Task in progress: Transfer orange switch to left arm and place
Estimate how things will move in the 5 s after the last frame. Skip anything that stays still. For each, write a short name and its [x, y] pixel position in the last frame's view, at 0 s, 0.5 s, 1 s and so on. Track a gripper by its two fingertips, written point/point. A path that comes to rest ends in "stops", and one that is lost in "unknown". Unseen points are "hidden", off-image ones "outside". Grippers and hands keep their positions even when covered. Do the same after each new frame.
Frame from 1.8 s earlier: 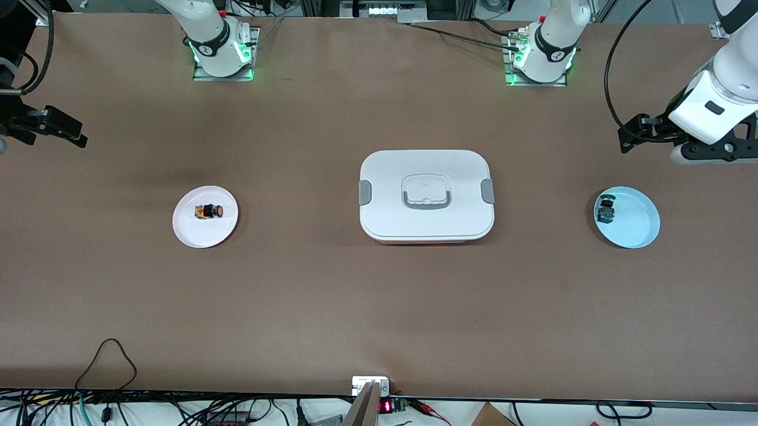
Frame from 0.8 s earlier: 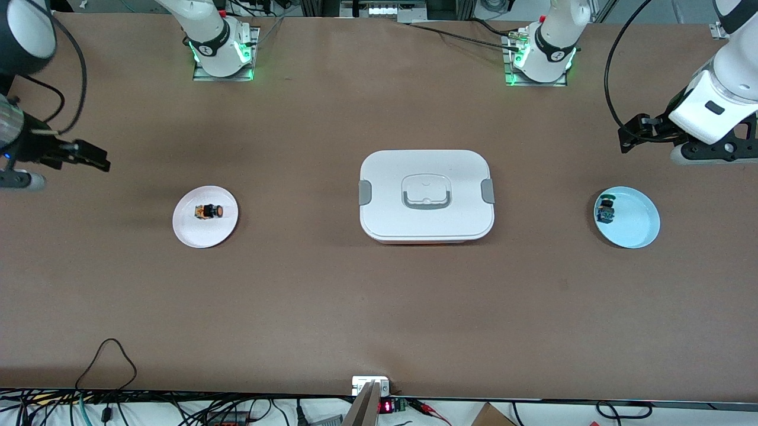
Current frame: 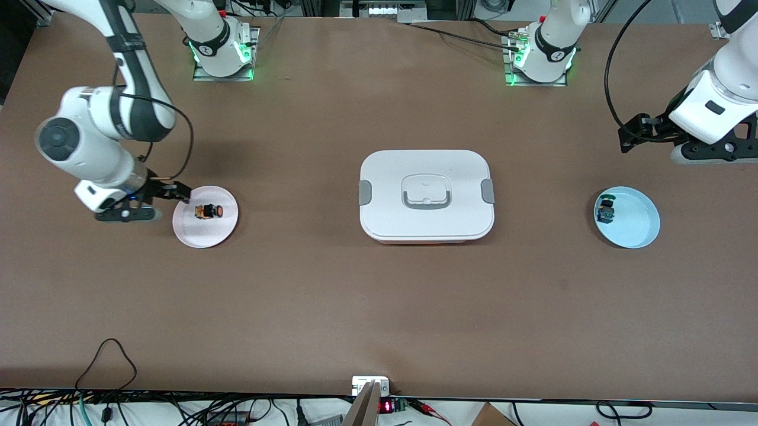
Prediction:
orange and black switch: [210, 212] [210, 212] [210, 212] [210, 212] [210, 211] [210, 211] [204, 208] [214, 198] [269, 175] [320, 144] [352, 131]
robot's left gripper: [624, 149]/[673, 147] [624, 149]/[673, 147] [624, 149]/[673, 147] [624, 148]/[673, 147] [624, 148]/[673, 147] [624, 149]/[673, 147] [597, 121]/[641, 122] [540, 105]/[570, 115] [500, 106]/[515, 119] [445, 136]/[448, 146] [376, 130]/[382, 144]
robot's right gripper: [153, 201]/[187, 200] [177, 211]/[209, 208] [182, 213]/[213, 212] [187, 213]/[217, 212] [192, 212]/[222, 210] [199, 212]/[222, 210] [188, 210]/[214, 206] [200, 206]/[223, 189] [274, 193]/[282, 160] [334, 158]/[330, 122] [370, 146]/[365, 108]

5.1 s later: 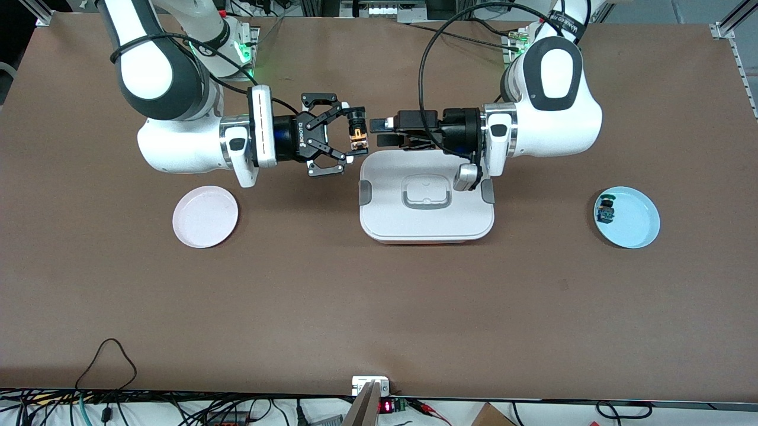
orange and black switch: [358, 131] [361, 133] [361, 133] [362, 133] [383, 148] hidden hidden hidden [635, 221] stops
robot's left gripper: [371, 126]/[377, 140] [359, 123]/[365, 134] [358, 126]/[361, 133] [358, 127]/[362, 134] [373, 138]/[379, 146] [431, 164]/[442, 174] [517, 188]/[528, 202] [611, 206]/[615, 221] [641, 215]/[642, 229] [633, 217]/[634, 230] [641, 210]/[644, 238]
robot's right gripper: [369, 148]/[366, 111] [372, 148]/[369, 111] [372, 149]/[369, 112] [369, 155]/[365, 106] [337, 171]/[335, 121] [276, 183]/[274, 134] [252, 173]/[264, 142] [181, 168]/[215, 161] [67, 166]/[114, 166] [45, 161]/[92, 163] [49, 163]/[95, 166]

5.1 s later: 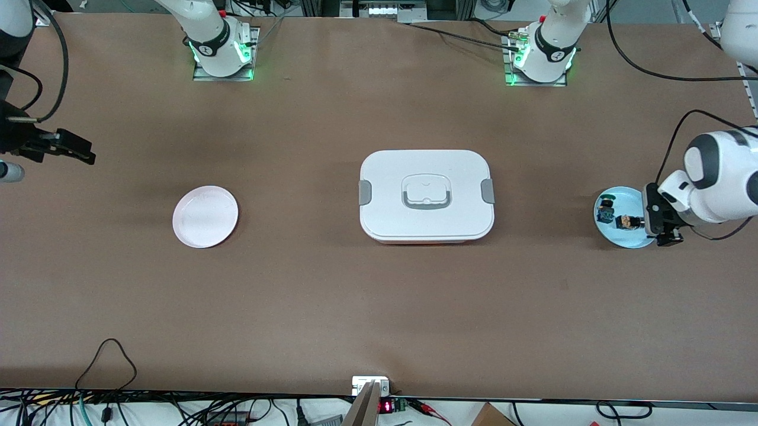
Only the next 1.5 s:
robot's left gripper: [646, 205]/[650, 236] [661, 177]/[677, 212] [635, 172]/[673, 193] [637, 173]/[684, 176]

